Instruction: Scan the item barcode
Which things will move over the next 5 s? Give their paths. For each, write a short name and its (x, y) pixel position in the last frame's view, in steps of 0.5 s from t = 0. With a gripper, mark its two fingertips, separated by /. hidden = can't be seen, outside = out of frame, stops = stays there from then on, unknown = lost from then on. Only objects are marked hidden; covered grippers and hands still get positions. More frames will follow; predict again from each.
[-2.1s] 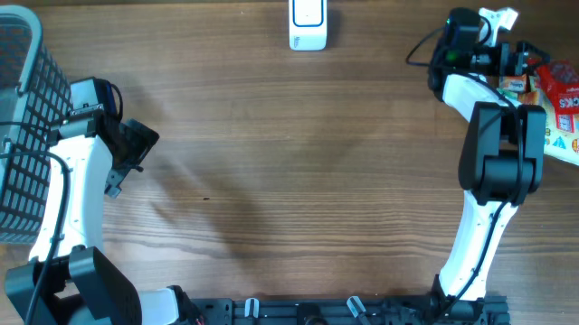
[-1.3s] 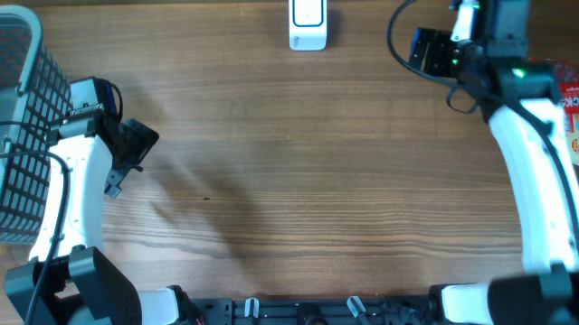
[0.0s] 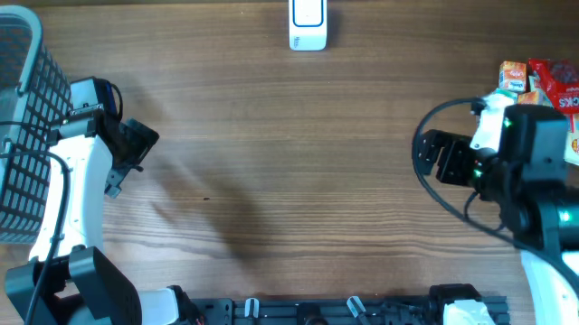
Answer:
robot's right gripper: (416, 140)/(465, 150) (409, 134)/(456, 143) (401, 171)/(448, 162) (397, 176)/(445, 162) (394, 175)/(441, 161) (402, 171)/(450, 162) (406, 170)/(456, 162) stops

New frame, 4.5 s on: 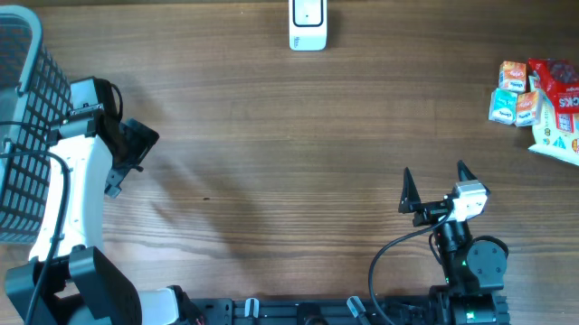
robot's left gripper: (117, 184)/(145, 146) (117, 184)/(145, 146) (117, 185)/(145, 147) (128, 177)/(164, 146) (163, 170)/(209, 165) (165, 179)/(210, 178) (153, 172)/(199, 171) (156, 172)/(201, 170) (156, 173)/(202, 172) (149, 173)/(198, 172) (146, 174)/(194, 172)

